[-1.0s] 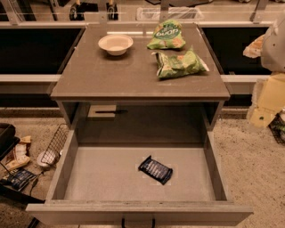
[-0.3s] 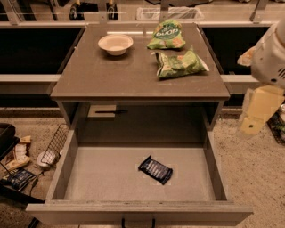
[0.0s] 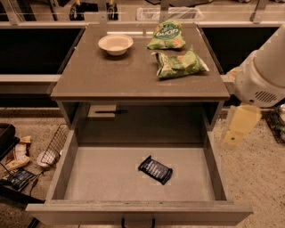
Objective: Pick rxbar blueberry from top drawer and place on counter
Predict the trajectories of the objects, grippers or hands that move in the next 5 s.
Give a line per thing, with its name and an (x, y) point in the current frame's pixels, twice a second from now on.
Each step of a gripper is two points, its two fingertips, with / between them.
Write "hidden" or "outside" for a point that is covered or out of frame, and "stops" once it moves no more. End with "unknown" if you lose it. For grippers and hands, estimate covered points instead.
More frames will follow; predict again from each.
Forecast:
dark blue rxbar blueberry bar: (155, 170) (155, 170) (155, 170) (155, 170) (155, 170) (155, 170) (155, 170) (155, 170) (155, 171) (156, 176) (148, 166)
robot gripper with yellow fingers: (228, 146)/(224, 77) (198, 153)/(204, 93) (178, 164)/(189, 111) (174, 175)/(188, 126) (171, 179)/(184, 130) (158, 184)/(171, 140) (149, 188)/(163, 147) (149, 188)/(159, 155) (149, 182)/(157, 163) (151, 183)/(157, 168) (143, 171)/(149, 158)

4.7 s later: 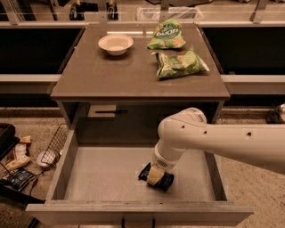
dark blue rxbar blueberry bar: (156, 177) (143, 160) (119, 137) (87, 108) (51, 74) (67, 62) (93, 57) (91, 58) (90, 64) (90, 69) (90, 69)
robot gripper with yellow fingers: (151, 183)/(157, 170) (139, 165)/(144, 152) (115, 138)/(121, 128) (84, 106)/(90, 99) (49, 73)/(55, 66) (63, 61)/(69, 56) (90, 55)/(94, 50) (88, 56)/(92, 52) (85, 60)/(93, 49) (80, 67)/(95, 44) (75, 72)/(97, 41)

